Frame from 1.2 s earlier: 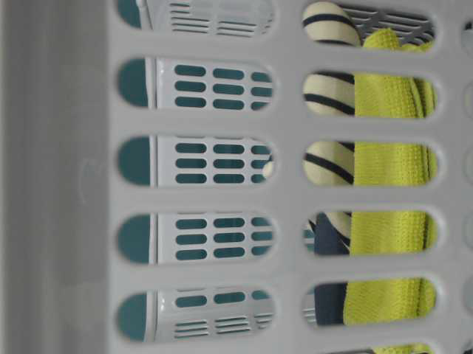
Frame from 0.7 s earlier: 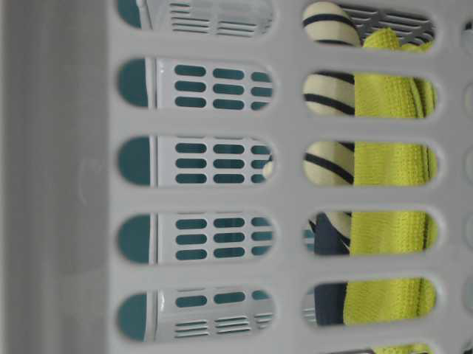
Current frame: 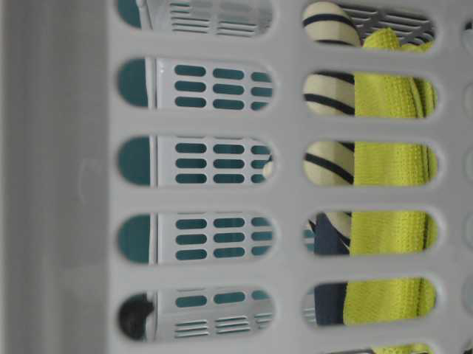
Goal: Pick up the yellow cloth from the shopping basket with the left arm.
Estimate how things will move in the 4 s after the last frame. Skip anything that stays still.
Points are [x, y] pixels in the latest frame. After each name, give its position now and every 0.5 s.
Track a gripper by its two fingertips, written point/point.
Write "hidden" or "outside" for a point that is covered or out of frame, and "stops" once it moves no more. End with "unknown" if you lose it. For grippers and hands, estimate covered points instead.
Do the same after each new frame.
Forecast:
yellow cloth: [393, 193] [393, 193] [396, 196] [395, 200] [240, 227] [52, 258] hidden hidden hidden
robot gripper: [111, 277]/[153, 307] [275, 212]/[262, 284] [398, 175]/[367, 239] [414, 175]/[400, 204] outside outside outside outside outside

